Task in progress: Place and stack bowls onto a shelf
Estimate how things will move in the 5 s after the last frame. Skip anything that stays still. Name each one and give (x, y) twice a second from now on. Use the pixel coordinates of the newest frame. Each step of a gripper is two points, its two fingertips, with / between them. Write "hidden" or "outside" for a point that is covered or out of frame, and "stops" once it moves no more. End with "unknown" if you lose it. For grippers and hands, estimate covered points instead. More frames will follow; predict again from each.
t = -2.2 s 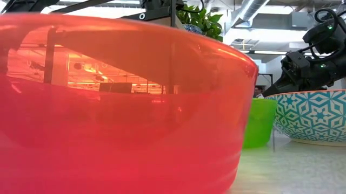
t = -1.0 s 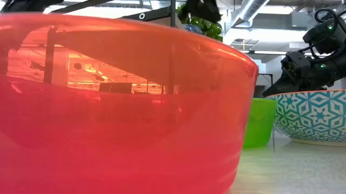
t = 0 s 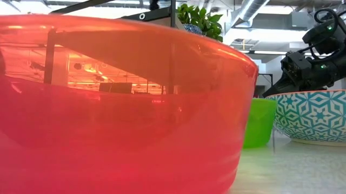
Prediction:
robot's left gripper: outside (205, 17)/(205, 17) (200, 27)/(200, 27) (200, 29)/(200, 29) (206, 20)/(206, 20) (206, 26)/(206, 26) (177, 2)/(177, 2) (176, 12)/(176, 12) (168, 27)/(168, 27) (166, 30)/(166, 30) outside

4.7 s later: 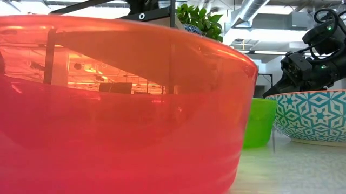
teal star-patterned bowl: (321, 117) (321, 117) (321, 117) (321, 117) (321, 117) (321, 117) (321, 117) (321, 117) (320, 117) (316, 116) (312, 116)
robot's left gripper: (171, 21)/(171, 21) outside outside (286, 11)/outside (276, 42)/(285, 35) (285, 65)/(296, 59) (290, 89)/(302, 84) (287, 94)/(297, 90) (282, 101)/(291, 97) (279, 104)/(286, 101) (277, 104)/(278, 103)

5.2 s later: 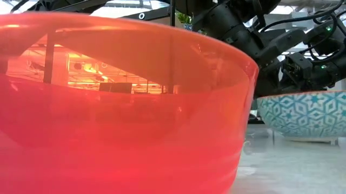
teal star-patterned bowl: (310, 115) (295, 6) hidden (177, 13) (176, 22) (176, 28) (176, 31) stops
robot's left gripper: (282, 97)/(282, 97) (276, 10)/(276, 10) outside (173, 24)/(173, 24) (172, 29)/(172, 29) (173, 34)/(173, 34) (171, 35)/(174, 33) (169, 31)/(173, 27) (166, 19)/(169, 17) (166, 30)/(166, 30) (167, 35)/(167, 35)

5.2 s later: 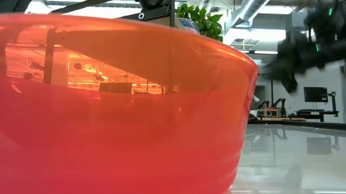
robot's right gripper: (255, 66)/(255, 74) (227, 14)/(227, 14) (200, 5)/(200, 5) (194, 23)/(194, 23) (194, 28)/(194, 28) (194, 22)/(194, 22) (195, 12)/(195, 12) (195, 16)/(195, 16) (195, 20)/(195, 20) (196, 24)/(196, 24) (197, 27)/(197, 27)

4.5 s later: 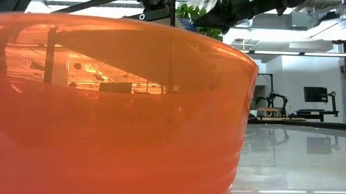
robot's left gripper: (171, 33)/(171, 33) (173, 32)/(173, 32) (173, 31)/(173, 31) (174, 31)/(174, 31) (174, 31)/(174, 31) (175, 30)/(175, 30) (175, 31)/(175, 31) (173, 38)/(173, 38) (176, 38)/(176, 38) (170, 30)/(170, 30) (168, 38)/(168, 38)
robot's right gripper: (196, 24)/(196, 24) (197, 27)/(197, 27) (192, 22)/(192, 22) (189, 27)/(189, 27) (191, 19)/(192, 19) (191, 29)/(191, 29) (189, 32)/(189, 33) (189, 34)/(189, 34) (189, 20)/(189, 20) (190, 23)/(190, 23) (190, 26)/(190, 26)

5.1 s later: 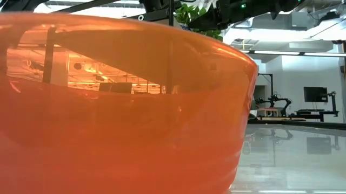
robot's left gripper: (168, 38)/(168, 38) (171, 24)/(171, 24) (172, 29)/(172, 29) (173, 28)/(173, 28) (167, 31)/(167, 31) (167, 31)/(167, 31) (168, 38)/(168, 38) stops
robot's right gripper: (190, 26)/(190, 26) (191, 28)/(191, 28) (191, 29)/(191, 29) (191, 30)/(191, 30) (191, 30)/(191, 30) (190, 33)/(191, 33) (191, 36)/(191, 36) (191, 25)/(191, 25) (190, 24)/(190, 24) (191, 28)/(191, 28) (191, 29)/(191, 29)

